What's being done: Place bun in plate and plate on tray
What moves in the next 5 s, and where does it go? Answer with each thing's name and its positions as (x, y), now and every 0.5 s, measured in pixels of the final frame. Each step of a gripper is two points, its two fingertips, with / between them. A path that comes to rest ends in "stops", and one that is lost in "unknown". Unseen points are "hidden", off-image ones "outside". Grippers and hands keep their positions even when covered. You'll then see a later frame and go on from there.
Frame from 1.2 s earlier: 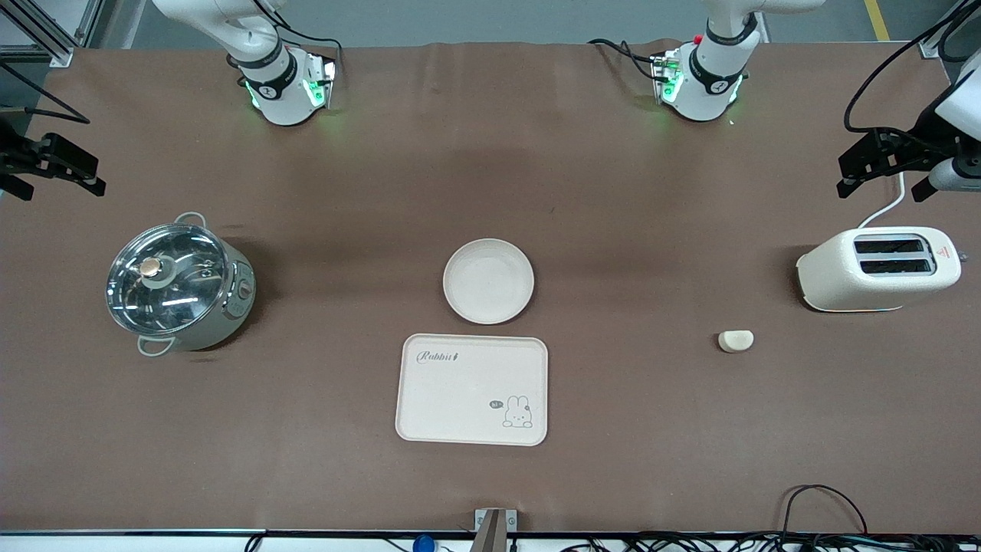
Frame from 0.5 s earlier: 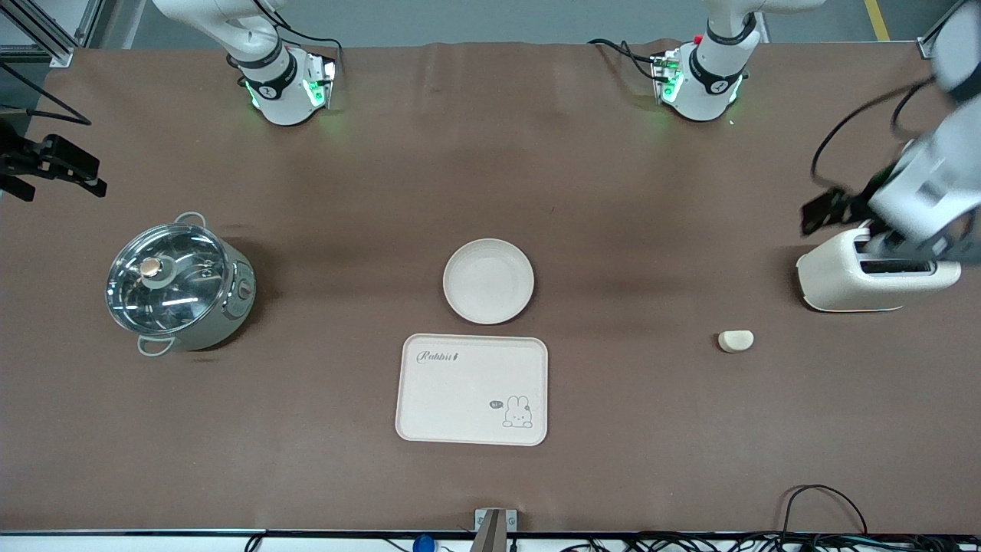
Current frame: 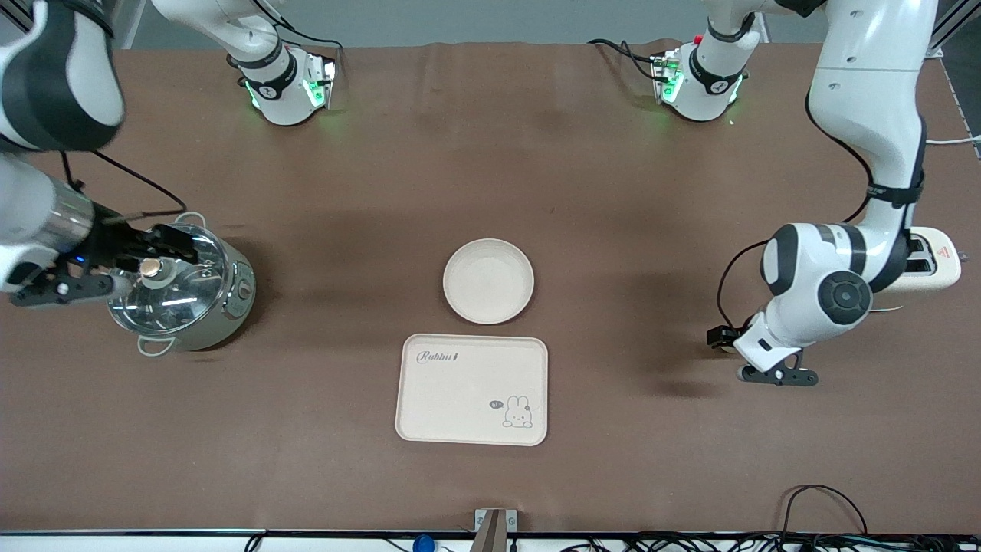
small white bun: hidden (736, 340) (733, 341) (692, 331) hidden hidden hidden (497, 281) stops
robot's left gripper: (716, 345)/(759, 348) (717, 341)/(753, 346) (734, 345)/(741, 347) (698, 337)/(701, 338) (546, 280)/(550, 279) (500, 276)/(515, 272) (506, 292)/(547, 281) (655, 324)/(709, 323) (753, 271)/(815, 267) (826, 219)/(893, 215) (831, 207)/(898, 208)
robot's right gripper: (138, 265)/(193, 257) (208, 298)/(257, 287) (260, 310)/(305, 297) (293, 312)/(336, 299) (333, 311)/(372, 299) (366, 311)/(404, 302) (391, 308)/(427, 299) (424, 299)/(456, 291) (440, 292)/(462, 285) (447, 290)/(456, 287) (450, 289)/(452, 288)

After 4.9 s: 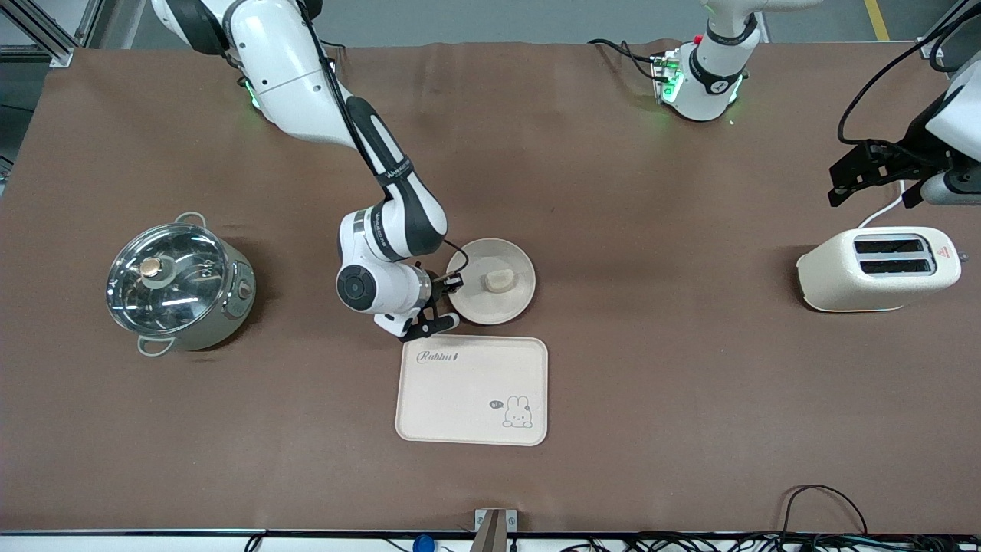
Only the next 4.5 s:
small white bun: (498, 279) (495, 309) (491, 340) (487, 370) (485, 397) stops
round cream plate: (490, 281) (486, 310) (482, 339) (478, 369) (475, 394) stops
robot's right gripper: (450, 289)/(452, 288) (458, 293)/(460, 293) (451, 322)/(454, 322) (434, 364)/(437, 364) (433, 386)/(435, 386) (429, 384)/(441, 385) (371, 381)/(410, 377) (241, 342)/(296, 334) (148, 266)/(206, 261) (69, 203)/(132, 199)

